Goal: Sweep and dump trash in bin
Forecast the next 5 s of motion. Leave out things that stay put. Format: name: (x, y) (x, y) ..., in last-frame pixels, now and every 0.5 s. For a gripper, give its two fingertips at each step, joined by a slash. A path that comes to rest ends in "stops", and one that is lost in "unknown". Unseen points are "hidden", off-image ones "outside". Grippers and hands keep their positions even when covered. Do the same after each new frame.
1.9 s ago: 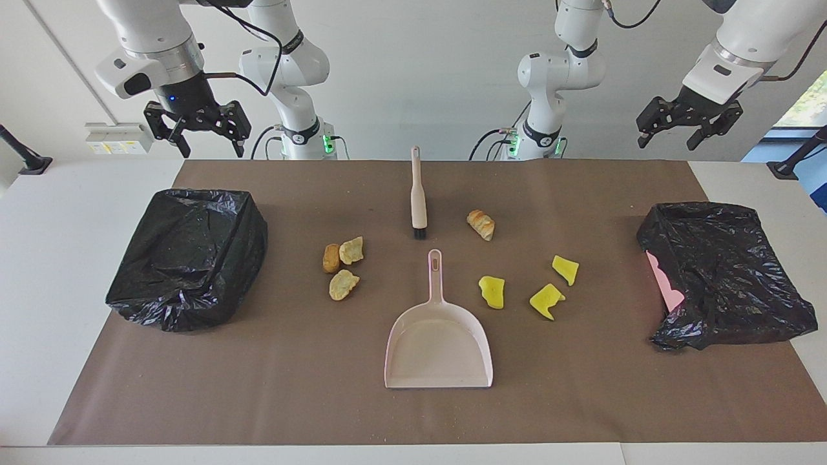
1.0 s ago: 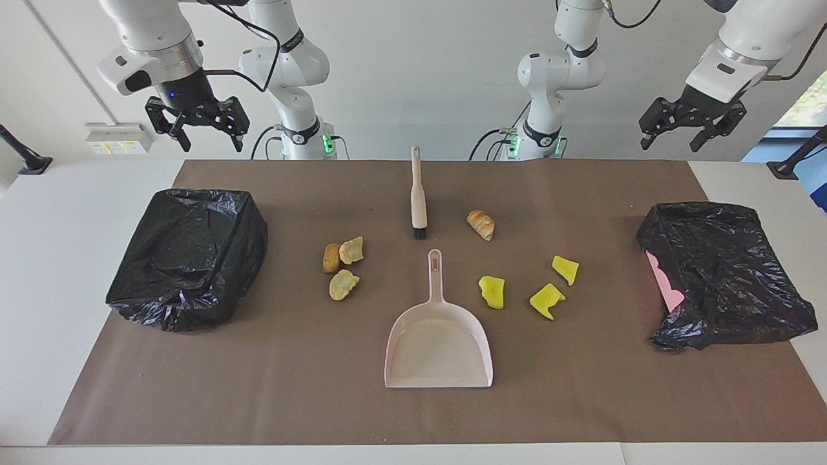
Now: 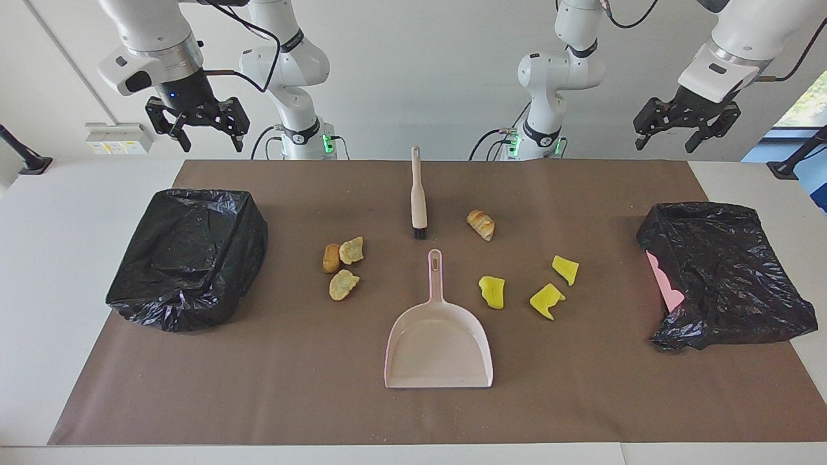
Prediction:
robot's left gripper: (642, 146)/(688, 148) (648, 147)/(694, 149) (645, 148)/(691, 149) (583, 154)/(626, 155) (505, 169)/(544, 171) (442, 167)/(476, 168) (405, 168)/(436, 169) (405, 172)/(435, 172) (405, 171)/(435, 172) (413, 174)/(427, 174) (420, 172)/(428, 172)

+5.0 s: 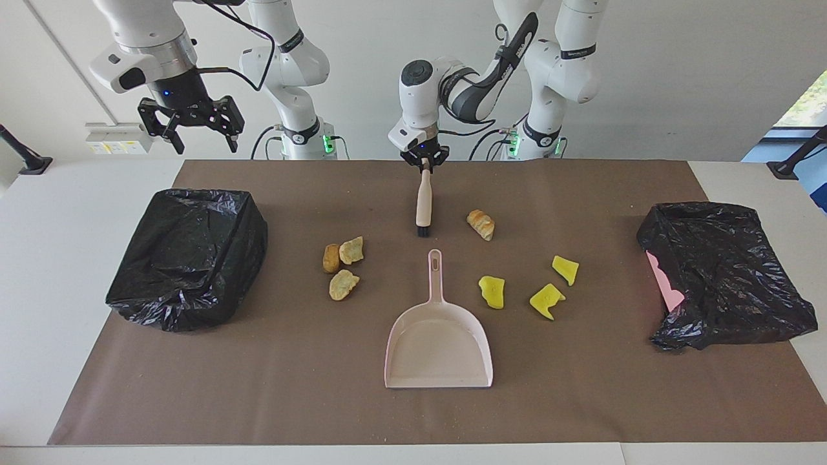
beige hand brush: (424, 196) (463, 198) (517, 206) (564, 214) (575, 233) (557, 249) (523, 248) (542, 259) (568, 274) (590, 293) (578, 303)
pink dustpan: (438, 338) (438, 338) (438, 338) (438, 338) (438, 338) (438, 338) (438, 339) (439, 342) (424, 318) (410, 271) (416, 249)
notched yellow sponge scrap: (547, 301) (547, 301) (547, 301) (547, 301) (547, 301) (544, 301) (525, 306) (531, 319) (536, 323) (540, 322) (530, 317)
small yellow sponge scrap: (565, 269) (565, 269) (565, 269) (565, 269) (563, 269) (547, 268) (505, 264) stops
robot's left gripper: (421, 172)/(429, 172) (447, 168)/(455, 166) (496, 174)/(505, 171) (541, 189)/(548, 184) (546, 215)/(553, 210) (536, 225)/(544, 222) (508, 219)/(517, 219) (535, 228)/(544, 229) (563, 236)/(573, 238) (597, 257)/(607, 259) (591, 273)/(601, 276)
robot's right gripper: (184, 151)/(233, 150) (185, 151)/(234, 150) (245, 179)/(293, 172) (354, 254)/(395, 249) (407, 272)/(444, 267) (413, 280)/(449, 275) (424, 284)/(444, 281) (420, 289)/(433, 288) (380, 269)/(391, 263) (352, 246)/(356, 235) (369, 241)/(371, 230)

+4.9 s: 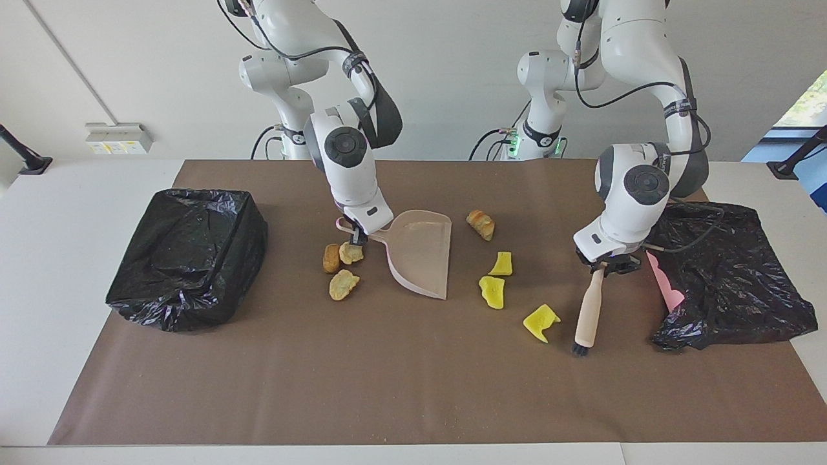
beige hand brush: (591, 307) (530, 287) (470, 266) (476, 237) (508, 209) (493, 194) (475, 199) (450, 205) (441, 206) (484, 216) (536, 231)
yellow sponge scrap: (492, 292) (474, 270) (455, 248) (447, 240) (446, 239) (446, 239) (446, 239) (424, 243) (411, 249) stops
notched yellow sponge scrap: (540, 322) (491, 297) (441, 273) (429, 264) (429, 262) (429, 262) (429, 262) (422, 266) stops
striped croissant piece: (481, 225) (481, 225) (481, 225) (481, 225) (481, 225) (481, 225) (474, 231) (448, 241) (434, 249) stops
robot's left gripper: (595, 271)/(605, 273) (551, 269)/(560, 273) (491, 239)/(498, 245) (493, 203)/(502, 207) (502, 170)/(511, 169) (471, 165)/(478, 160) (449, 180)/(455, 175) (430, 183)/(437, 181) (420, 178)/(428, 177) (469, 176)/(478, 176) (531, 196)/(540, 197)

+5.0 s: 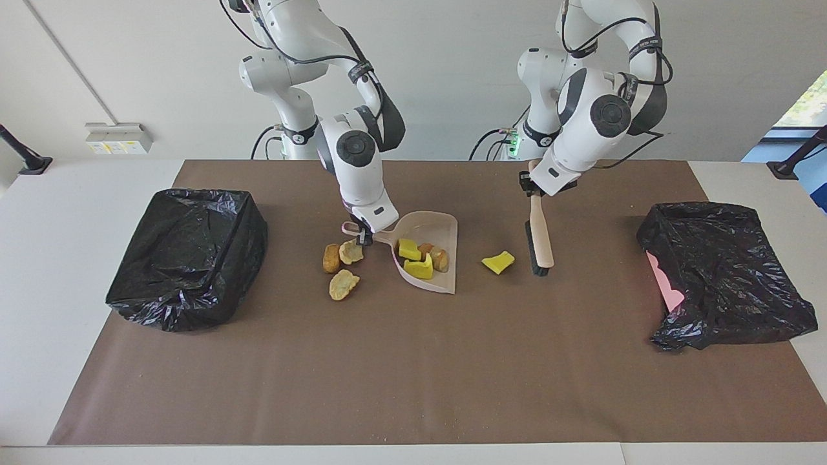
beige hand brush: (538, 230) (513, 245) (466, 228) (450, 213) (459, 203) (457, 189) (444, 179) (433, 174) (434, 178) (433, 177) (427, 177)
pink dustpan: (420, 249) (420, 249) (420, 249) (420, 249) (420, 249) (410, 255) (346, 252) (262, 243) (178, 229) (147, 219) (138, 217)
yellow sponge scrap: (408, 249) (408, 249) (408, 249) (405, 249) (404, 250) (394, 256) (326, 250) (239, 237) (156, 221) (138, 211) (173, 214)
notched yellow sponge scrap: (419, 267) (419, 267) (419, 267) (416, 263) (419, 263) (408, 270) (336, 269) (246, 261) (162, 243) (151, 231) (191, 236)
small yellow sponge scrap: (499, 262) (495, 258) (448, 238) (423, 231) (418, 229) (410, 234) (353, 230) (278, 220) (202, 207) (180, 197) (186, 195)
striped croissant piece: (434, 256) (434, 256) (434, 256) (428, 249) (429, 248) (421, 254) (356, 254) (273, 245) (191, 230) (177, 218) (196, 212)
robot's left gripper: (529, 195)/(539, 195) (518, 213)/(527, 216) (470, 195)/(478, 199) (449, 178)/(457, 181) (461, 168)/(469, 170) (450, 155)/(458, 154) (432, 149)/(440, 148) (425, 147)/(433, 147) (426, 150)/(434, 150) stops
robot's right gripper: (369, 243)/(371, 233) (369, 243)/(371, 233) (369, 243)/(371, 233) (369, 243)/(371, 233) (369, 243)/(371, 233) (361, 245)/(364, 235) (292, 240)/(298, 229) (198, 217)/(207, 206) (107, 200)/(118, 190) (70, 195)/(78, 184) (58, 206)/(61, 194)

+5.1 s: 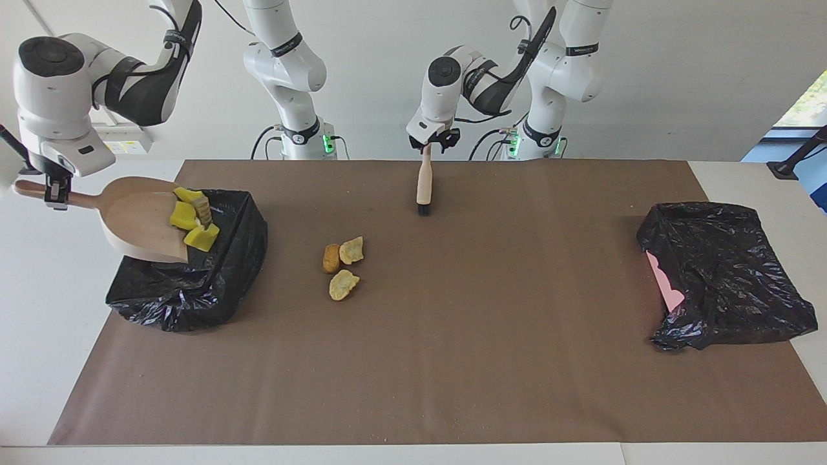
pink dustpan: (137, 217) (123, 216) (101, 189) (160, 207) (250, 243) (342, 274) (401, 301) (438, 309) stops
yellow sponge scrap: (184, 216) (185, 230) (178, 234) hidden (178, 234) stops
notched yellow sponge scrap: (202, 238) (194, 247) (181, 253) hidden (181, 253) stops
robot's left gripper: (421, 152)/(440, 151) (448, 151)/(481, 150) (515, 155)/(554, 154) (565, 163)/(607, 162) (600, 152)/(646, 152) (628, 152)/(675, 155) (637, 149)/(683, 153) stops
robot's right gripper: (59, 208)/(61, 196) (43, 208)/(44, 195) (14, 166)/(18, 154) (84, 168)/(95, 159) (196, 191)/(210, 185) (319, 217)/(333, 213) (396, 243)/(409, 243) (435, 255)/(448, 254) (431, 256)/(443, 256) (421, 254)/(451, 253) (395, 194)/(433, 193)

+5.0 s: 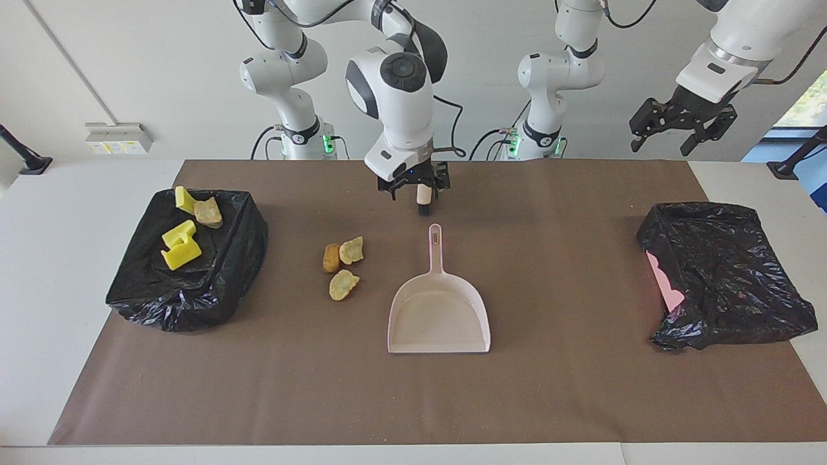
beige hand brush: (425, 177) (425, 177) (425, 177) (425, 177) (424, 177) (417, 175) (385, 168) (345, 186) (318, 220) (323, 239) (351, 236)
pink dustpan: (438, 306) (438, 306) (438, 306) (438, 306) (438, 306) (438, 306) (439, 307) (444, 310) (458, 285) (455, 257) (447, 246)
brown bread piece: (331, 258) (331, 258) (331, 258) (331, 258) (331, 258) (331, 258) (331, 258) (331, 258) (331, 258) (342, 257) (365, 252)
pale bread chunk: (351, 249) (351, 249) (351, 249) (351, 249) (351, 249) (351, 249) (351, 249) (351, 249) (351, 249) (358, 247) (382, 247)
robot's left gripper: (637, 148)/(683, 151) (639, 148)/(685, 151) (578, 179)/(622, 181) (486, 230)/(525, 232) (435, 246)/(471, 246) (415, 252)/(450, 252) (426, 257)/(450, 258) (449, 260)/(461, 262) (496, 238)/(505, 245) (500, 231)/(505, 241) (491, 220)/(495, 229)
robot's right gripper: (397, 201)/(435, 199) (401, 156)/(435, 155) (412, 152)/(442, 153) (416, 153)/(444, 156) (424, 156)/(436, 157) (420, 151)/(428, 152) (386, 140)/(394, 141) (338, 160)/(348, 161) (291, 195)/(301, 195) (320, 211)/(329, 211) (340, 210)/(349, 209)

